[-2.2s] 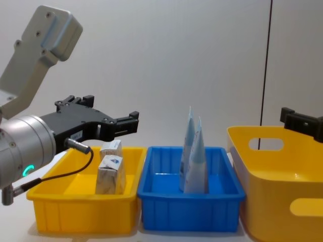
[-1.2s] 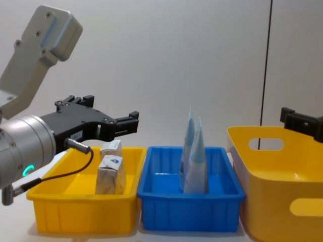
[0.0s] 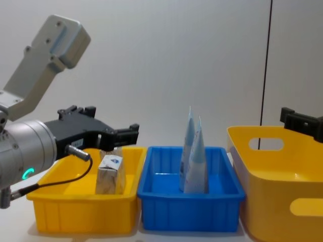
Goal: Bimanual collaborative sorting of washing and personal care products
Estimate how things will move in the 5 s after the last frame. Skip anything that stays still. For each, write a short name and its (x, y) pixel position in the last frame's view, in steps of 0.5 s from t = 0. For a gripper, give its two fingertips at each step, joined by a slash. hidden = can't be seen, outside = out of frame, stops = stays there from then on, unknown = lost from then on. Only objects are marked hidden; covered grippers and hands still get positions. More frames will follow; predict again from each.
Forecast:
white leaf-patterned tissue pack: (111, 180) (111, 180) (111, 180) (111, 180) (111, 180) (111, 180) (109, 180) (107, 176) (104, 151) (111, 115) (130, 96)
left gripper: (92, 110)/(136, 129) (88, 138)/(129, 158) (87, 149)/(128, 167) (87, 160)/(126, 175) (88, 164)/(126, 177) (91, 163)/(127, 176) (99, 166)/(124, 175) (103, 164)/(120, 169) (101, 136)/(117, 141) (108, 98)/(124, 103) (128, 77)/(142, 82)

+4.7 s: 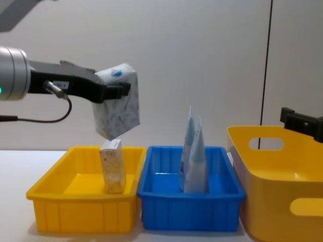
white leaf-patterned tissue pack: (116, 101) (140, 92) (164, 108) (183, 135) (189, 148) (191, 152) stops
left gripper: (114, 84)/(129, 89) (138, 73)/(150, 78) (162, 84)/(174, 92) (182, 108)/(193, 119) (188, 120)/(200, 132) (191, 124)/(202, 137) stops
right gripper: (283, 114)/(322, 107) (283, 114)/(322, 107) (283, 114)/(322, 107) (283, 114)/(322, 107) (283, 114)/(322, 107) (283, 114)/(322, 107) (272, 112)/(314, 104) (262, 113)/(300, 103) (256, 128)/(283, 111) (253, 152)/(266, 125) (251, 204)/(246, 153)

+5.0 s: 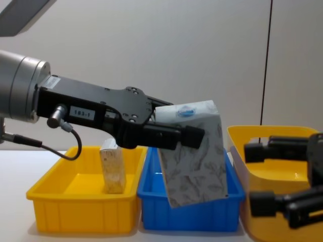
white leaf-patterned tissue pack: (192, 153) (192, 153) (192, 153) (192, 153) (192, 153) (192, 153) (192, 153) (192, 153) (192, 154) (190, 150) (192, 140)
left gripper: (191, 125)/(203, 138) (191, 125)/(203, 138) (191, 125)/(203, 138) (191, 125)/(203, 138) (191, 125)/(203, 138) (191, 125)/(203, 138) (191, 125)/(203, 138) (191, 125)/(203, 138) (191, 125)/(203, 138) (190, 121)/(204, 141) (184, 106)/(202, 135)
right gripper: (251, 204)/(246, 153) (240, 228)/(228, 163) (265, 207)/(250, 146) (259, 177)/(252, 127) (240, 166)/(240, 124) (225, 173)/(226, 131) (210, 180)/(213, 136) (197, 184)/(201, 142) (190, 175)/(194, 147) (183, 165)/(188, 146) (185, 154)/(190, 137)

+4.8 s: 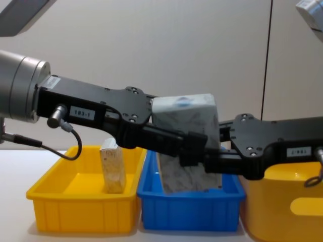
white leaf-patterned tissue pack: (187, 143) (198, 134) (212, 132) (233, 124) (255, 105) (279, 91) (301, 91) (317, 103) (300, 163) (285, 199) (285, 199)
left gripper: (187, 115)/(205, 146) (179, 91)/(197, 119) (167, 59)/(185, 83) (153, 33)/(174, 52) (147, 21)/(168, 39) (143, 19)/(166, 36) stops
right gripper: (181, 157)/(186, 140) (191, 148)/(195, 132) (206, 146)/(211, 131) (226, 138)/(233, 124) (245, 117)/(255, 108) (267, 101)/(281, 94) (283, 95)/(297, 89) outside outside outside outside

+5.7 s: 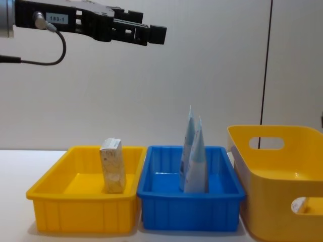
white and light blue tube: (196, 163) (196, 163) (196, 163) (196, 163) (196, 163) (196, 163) (196, 163) (196, 163) (196, 163) (198, 163) (206, 154)
right gripper: (322, 122)/(322, 117) (283, 117)/(322, 114) (242, 131)/(288, 121) (222, 140)/(265, 128) (212, 143)/(254, 131) (200, 147)/(241, 135) (191, 148)/(231, 137) (182, 149)/(220, 138) (179, 150)/(211, 141) (185, 148)/(201, 144) (195, 139)/(206, 136)

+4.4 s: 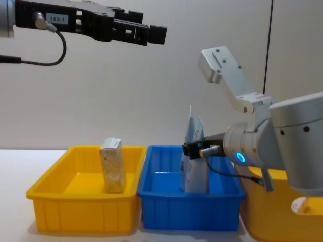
white and light blue tube: (197, 163) (202, 161) (221, 126) (258, 66) (285, 57) (285, 80) (265, 155) (271, 174) (273, 177) stops
right gripper: (184, 149)/(200, 145) (190, 147)/(201, 144) (215, 107)/(226, 105) (257, 45)/(268, 44) (284, 35)/(295, 34) (281, 58)/(292, 57) (268, 70)/(306, 68) (260, 75)/(297, 71) (247, 81)/(285, 75) (231, 96)/(269, 83) (216, 122)/(248, 103)

